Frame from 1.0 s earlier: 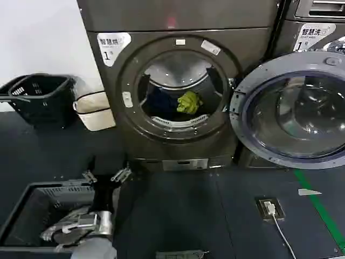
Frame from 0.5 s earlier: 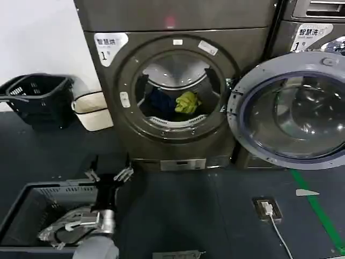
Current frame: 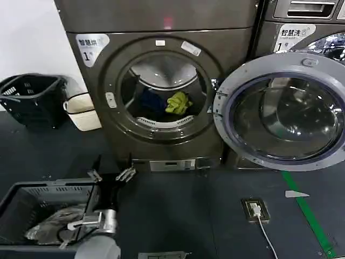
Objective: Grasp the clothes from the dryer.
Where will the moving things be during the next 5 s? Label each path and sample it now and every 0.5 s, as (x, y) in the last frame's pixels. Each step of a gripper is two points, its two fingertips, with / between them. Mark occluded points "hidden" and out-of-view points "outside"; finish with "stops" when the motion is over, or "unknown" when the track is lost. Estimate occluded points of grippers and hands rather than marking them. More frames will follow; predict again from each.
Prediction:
dark blue garment: (153, 101) (148, 101) (142, 102) (136, 102) (133, 104) (132, 107) (131, 111) (129, 118) (128, 124) (127, 132) (125, 142)

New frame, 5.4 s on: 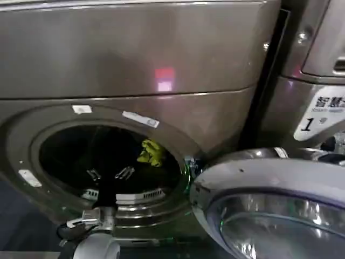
black two-finger gripper: (99, 153)/(130, 152) (101, 145)/(128, 144) (103, 139)/(127, 139) (107, 138)/(131, 140) (112, 137)/(134, 141) (114, 140)/(129, 143) (116, 143)/(124, 144) (118, 142)/(123, 143) (117, 141)/(122, 141) (116, 139)/(121, 140) (115, 138)/(119, 138)

